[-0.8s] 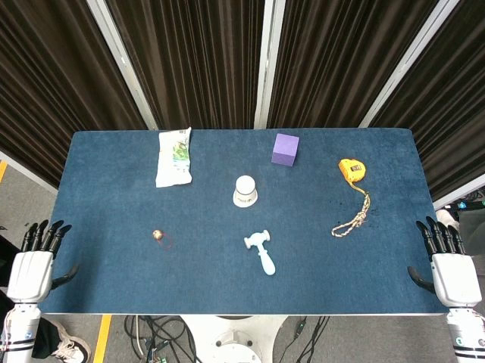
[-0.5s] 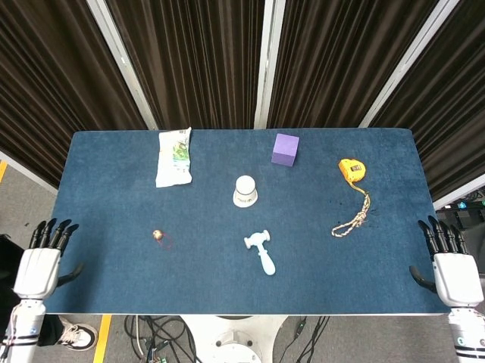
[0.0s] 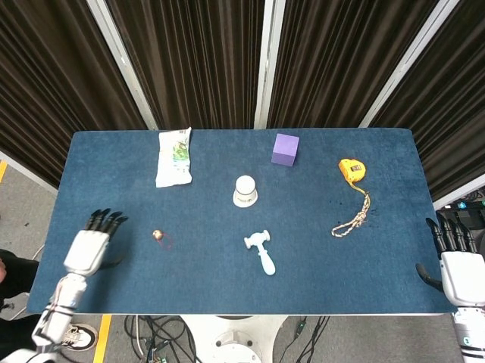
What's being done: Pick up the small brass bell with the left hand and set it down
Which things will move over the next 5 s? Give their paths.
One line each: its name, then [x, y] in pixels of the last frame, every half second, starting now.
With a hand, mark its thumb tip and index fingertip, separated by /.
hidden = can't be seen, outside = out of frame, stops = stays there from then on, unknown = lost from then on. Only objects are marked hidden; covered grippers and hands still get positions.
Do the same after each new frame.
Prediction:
small brass bell with red string: [158, 234] [158, 234] [158, 234] [158, 234] [158, 234] [158, 234] [158, 234] [157, 231] [141, 213] [146, 222] [148, 229]
left robot hand: [123, 255]/[127, 218] [139, 246]/[143, 222] [151, 240]/[152, 225] [154, 239]/[156, 228] [155, 239]/[157, 230] [155, 238]/[156, 231] [155, 237]/[157, 231] [154, 235]/[154, 227] [138, 218]/[138, 211] [143, 226]/[143, 219] [145, 233]/[145, 225]

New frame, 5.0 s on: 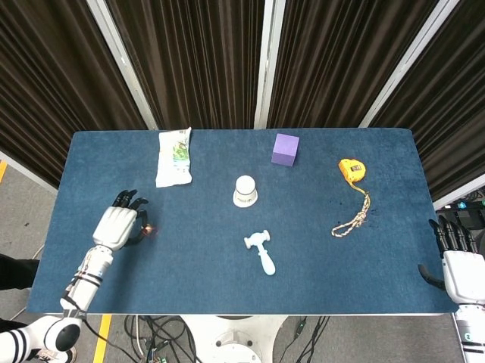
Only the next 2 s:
left robot hand: [145, 233]/[145, 225] [148, 234]/[147, 227] [146, 233]/[146, 225] [145, 231]/[148, 212] [128, 233]/[127, 196]

